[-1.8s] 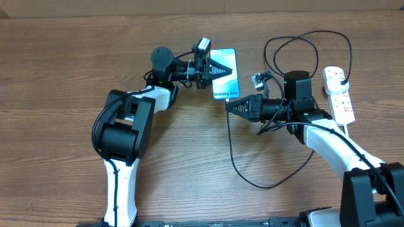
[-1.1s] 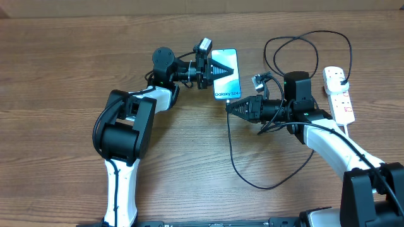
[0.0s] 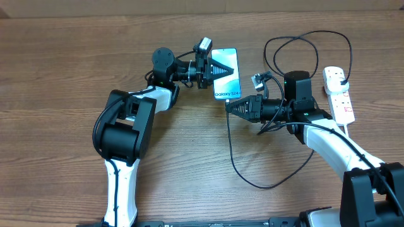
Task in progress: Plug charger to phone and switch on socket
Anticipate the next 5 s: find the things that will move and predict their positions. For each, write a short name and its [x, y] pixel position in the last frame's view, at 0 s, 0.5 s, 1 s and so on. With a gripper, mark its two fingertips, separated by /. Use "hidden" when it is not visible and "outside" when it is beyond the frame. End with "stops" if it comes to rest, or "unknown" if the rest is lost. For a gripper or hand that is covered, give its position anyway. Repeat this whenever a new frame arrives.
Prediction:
Galaxy smartphone with blue screen: [226, 74] [226, 74] [226, 74] [226, 74] [226, 74] [225, 74] [225, 74] [225, 74] [228, 78] [226, 85] [225, 91]
black charger cable plug: [227, 105] [227, 105] [227, 105] [227, 105] [227, 105] [227, 105] [226, 105] [226, 105] [227, 110] [225, 114] [226, 118]
robot's left gripper: [233, 73]/[233, 72] [233, 73]/[233, 72] [233, 73]/[233, 72] [232, 73]/[233, 73] [232, 72]/[233, 72] [233, 74]/[233, 73] [233, 75]/[233, 75] [233, 74]/[233, 74] [233, 73]/[233, 73] [229, 80]/[229, 80] [231, 89]/[232, 89]
robot's right gripper: [228, 108]/[228, 108] [228, 108]/[228, 108] [228, 108]/[228, 108] [228, 108]/[228, 108] [228, 107]/[228, 107] [228, 107]/[228, 107] [228, 106]/[228, 106] [227, 105]/[227, 105] [226, 104]/[228, 104] [228, 110]/[239, 110] [239, 113]/[259, 111]

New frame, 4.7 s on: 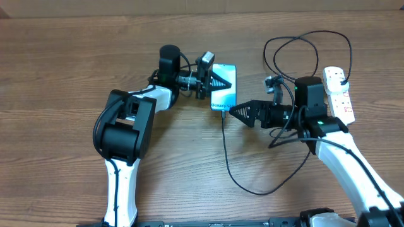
Galaxy smartphone with blue screen: [223, 88] [223, 96] [221, 101] [218, 105] [215, 107] [212, 108] stops
black charger cable plug: [223, 115] [226, 122] [223, 127] [220, 132] [217, 133] stops
robot's left gripper: [230, 87]/[230, 87] [228, 94]/[228, 94] [223, 103]/[224, 102] [216, 105]/[225, 100] [210, 109]/[223, 100] [203, 110]/[219, 99] [194, 110]/[212, 98] [174, 107]/[197, 100] [156, 90]/[190, 86] [148, 93]/[182, 89] [148, 93]/[182, 89]
robot's right gripper: [233, 111]/[248, 110] [240, 114]/[261, 112] [241, 115]/[262, 113] [241, 116]/[262, 113] [242, 117]/[263, 115] [242, 117]/[263, 115] [242, 119]/[263, 117] [258, 109]/[281, 112] [314, 86]/[345, 98] [370, 77]/[383, 89] [363, 87]/[363, 87]

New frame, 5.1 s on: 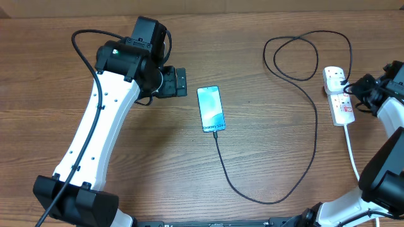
robot's left gripper: [148, 93]/[182, 89] [148, 93]/[182, 89] [148, 93]/[182, 89] [148, 92]/[183, 88] [149, 92]/[183, 88] [149, 92]/[183, 88] [148, 92]/[183, 88] [148, 92]/[183, 88] [152, 95]/[188, 92] [152, 149]/[189, 159] [135, 153]/[173, 159]
robot's right gripper: [362, 88]/[362, 88] [357, 92]/[357, 92] [348, 92]/[348, 92] [347, 93]/[347, 93] [345, 94]/[345, 94] [344, 102]/[344, 102] [380, 68]/[380, 68] [274, 94]/[298, 91] [285, 117]/[322, 115] [281, 148]/[314, 145] [276, 146]/[308, 142]

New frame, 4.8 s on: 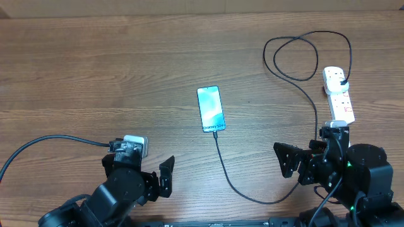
robot's left gripper: [136, 153]/[174, 159] [135, 153]/[173, 159] [121, 154]/[160, 154] [68, 129]/[108, 116] [84, 126]/[121, 121] [88, 129]/[124, 125] [96, 136]/[128, 131] stops
robot's right gripper: [276, 146]/[308, 142] [276, 146]/[308, 142] [276, 146]/[308, 142] [276, 146]/[308, 142] [276, 146]/[308, 142] [276, 146]/[308, 142] [276, 146]/[308, 142] [276, 146]/[308, 142] [277, 129]/[309, 126] [277, 132]/[307, 127] [274, 134]/[303, 128]

